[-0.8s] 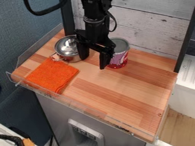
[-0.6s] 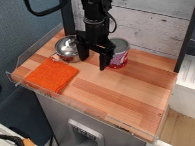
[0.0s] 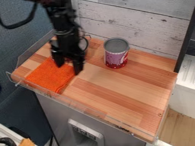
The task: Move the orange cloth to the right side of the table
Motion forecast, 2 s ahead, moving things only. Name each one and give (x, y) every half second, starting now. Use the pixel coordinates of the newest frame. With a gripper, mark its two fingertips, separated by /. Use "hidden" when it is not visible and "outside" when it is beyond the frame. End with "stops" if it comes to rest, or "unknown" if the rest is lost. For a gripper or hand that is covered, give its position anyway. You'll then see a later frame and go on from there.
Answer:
orange cloth: (53, 75) (54, 75) (62, 77) (89, 89) (116, 102)
black robot gripper: (59, 67)/(76, 75) (49, 69)/(66, 76) (58, 71)/(74, 79) (85, 83)/(103, 93) (111, 96)/(132, 106)

